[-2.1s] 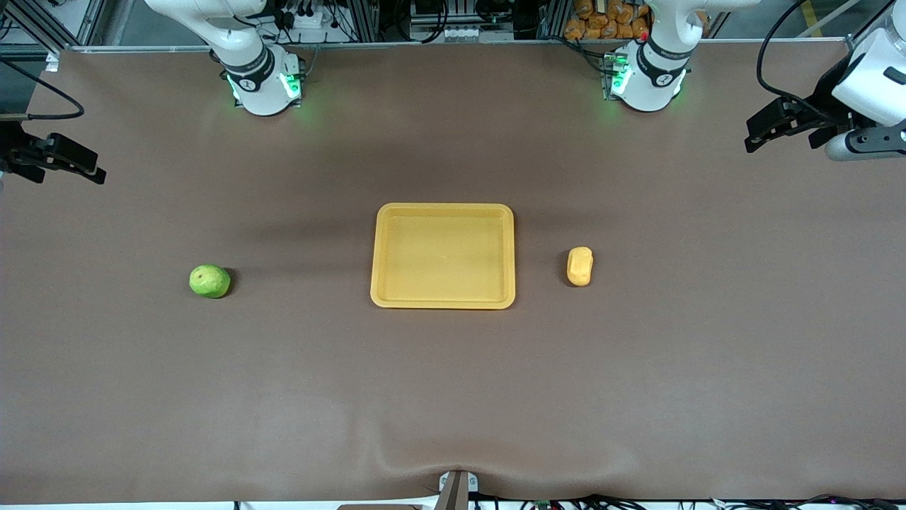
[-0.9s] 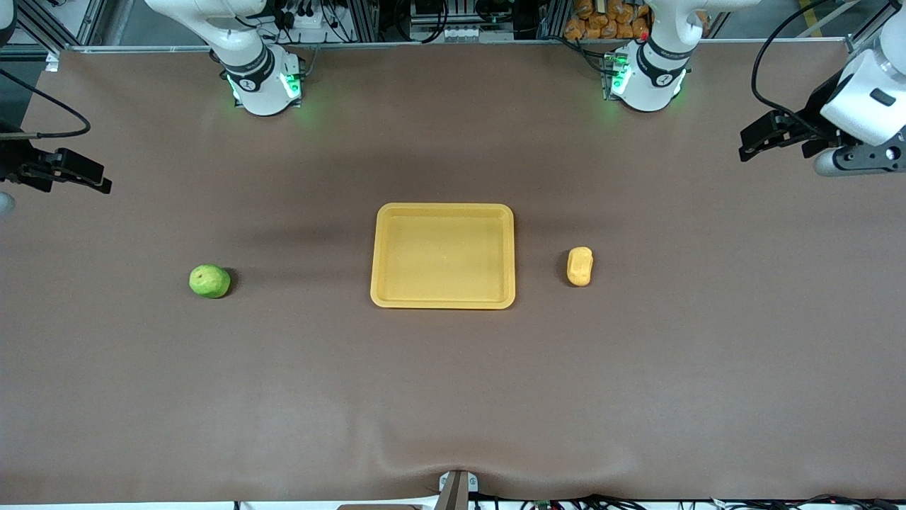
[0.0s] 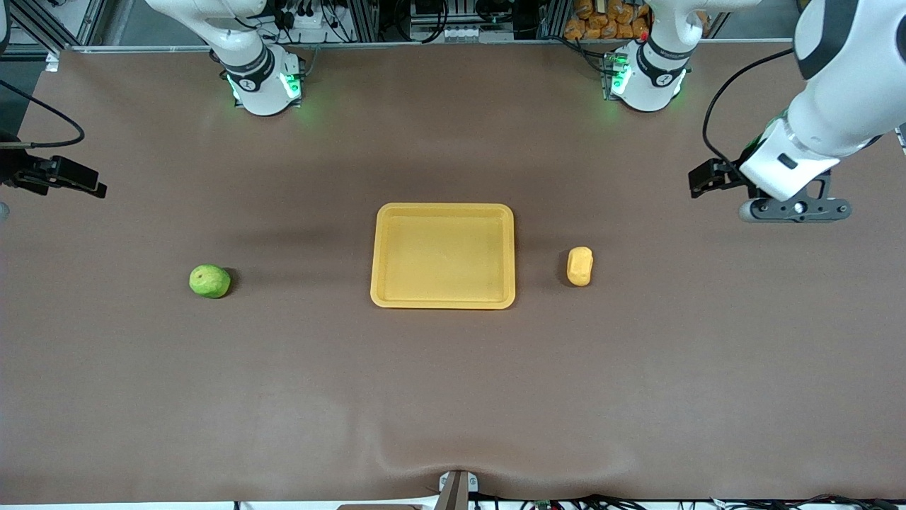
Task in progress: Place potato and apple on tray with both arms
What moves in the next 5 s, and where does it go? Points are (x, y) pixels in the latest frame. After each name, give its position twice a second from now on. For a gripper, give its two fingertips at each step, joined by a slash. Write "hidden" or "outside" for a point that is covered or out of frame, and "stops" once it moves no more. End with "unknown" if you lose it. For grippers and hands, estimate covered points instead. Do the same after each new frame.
robot's left gripper: (698, 195)/(751, 194) (664, 215)/(713, 216) (633, 232)/(679, 234) (610, 247)/(652, 251) (593, 256)/(633, 261) (579, 263)/(617, 268) (569, 264)/(602, 270) (565, 266)/(594, 271) (567, 268)/(586, 271) stops
robot's right gripper: (50, 190)/(103, 193) (54, 196)/(107, 198) (59, 202)/(111, 204) (79, 214)/(129, 216) (103, 233)/(150, 232) (135, 249)/(177, 248) (156, 257)/(196, 257) (167, 272)/(204, 272) (176, 274)/(212, 275) (183, 276)/(217, 278) (187, 278)/(217, 280)

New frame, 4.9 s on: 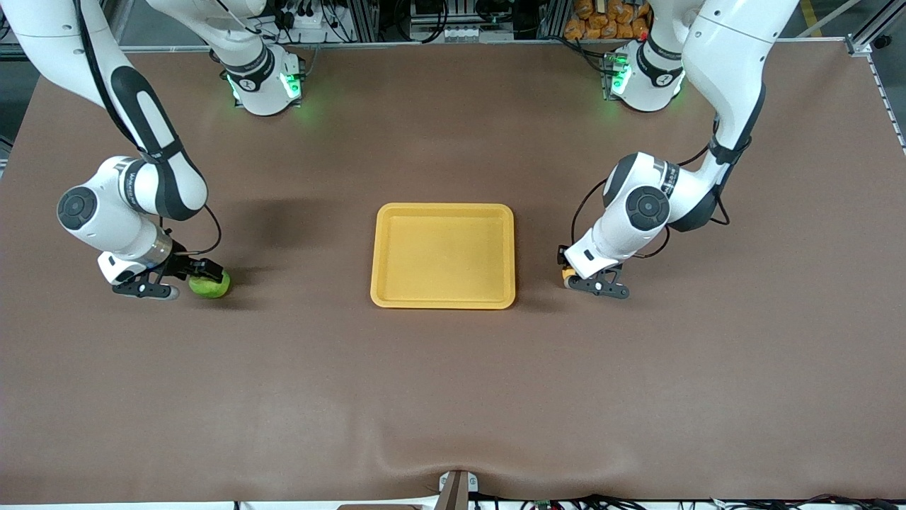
green apple: (210, 282) (208, 283) (205, 291) (195, 295) (187, 299) (218, 300) (277, 290) (330, 271) (370, 260) (390, 255) (395, 252)
yellow potato: (575, 266) (573, 265) (553, 263) (525, 264) (502, 268) (494, 270) stops
robot's left gripper: (566, 268)/(584, 272) (565, 266)/(584, 270) (540, 262)/(559, 265) (510, 266)/(530, 270) (487, 271)/(506, 275) (478, 272)/(497, 275) (480, 274)/(499, 277) (481, 274)/(499, 276) (471, 276)/(508, 279) (516, 280)/(559, 279) (603, 273)/(652, 267)
robot's right gripper: (185, 277)/(218, 279) (189, 280)/(216, 283) (185, 291)/(213, 290) (175, 295)/(205, 288) (161, 306)/(191, 290) (200, 317)/(226, 293) (264, 299)/(282, 271) (319, 282)/(326, 251) (370, 270)/(370, 240) (392, 264)/(389, 235) (395, 261)/(391, 233)

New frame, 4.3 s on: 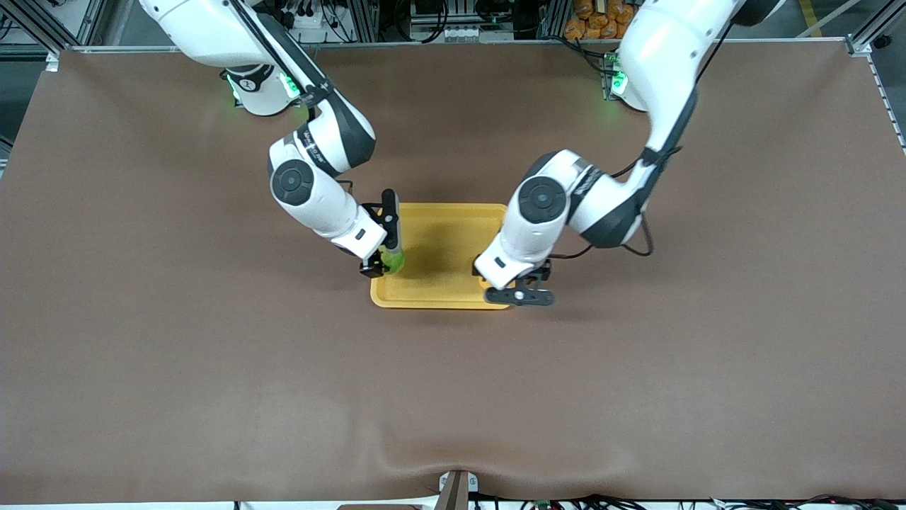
robot's left gripper: (488, 280)/(528, 282) (562, 278)/(608, 272) (649, 258)/(701, 253) (730, 228)/(789, 226) (752, 196)/(814, 194) (758, 176)/(820, 173) (755, 154)/(816, 151) (758, 153)/(818, 149) (755, 148)/(816, 145) stops
robot's right gripper: (385, 268)/(383, 239) (392, 263)/(389, 234) (399, 258)/(395, 230) (395, 262)/(391, 227) (358, 268)/(356, 230) (284, 313)/(280, 272) (224, 322)/(230, 276) (143, 285)/(169, 237) (76, 252)/(122, 212) (66, 199)/(122, 189) (61, 177)/(110, 186)

